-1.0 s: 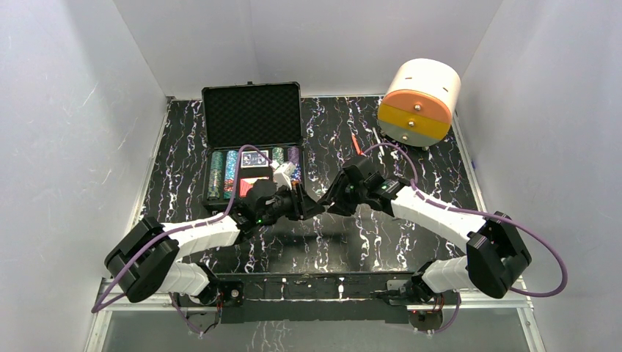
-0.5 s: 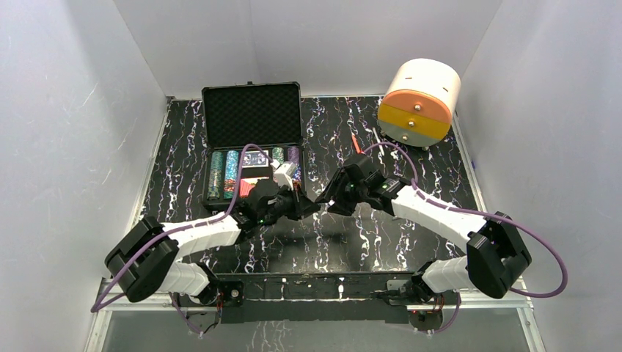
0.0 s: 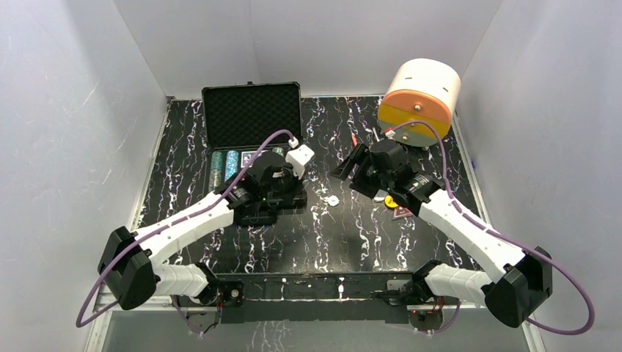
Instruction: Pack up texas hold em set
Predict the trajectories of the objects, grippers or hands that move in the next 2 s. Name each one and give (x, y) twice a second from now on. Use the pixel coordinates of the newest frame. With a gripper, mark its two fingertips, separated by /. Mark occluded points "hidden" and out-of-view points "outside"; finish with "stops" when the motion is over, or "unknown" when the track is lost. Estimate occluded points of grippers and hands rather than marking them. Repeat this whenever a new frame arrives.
robot's left gripper: (304, 186)/(304, 186) (282, 197)/(282, 197) (281, 192)/(281, 192) (280, 191)/(280, 191) (274, 187)/(276, 192)
robot's right gripper: (332, 172)/(350, 184) (335, 183)/(353, 195) stops

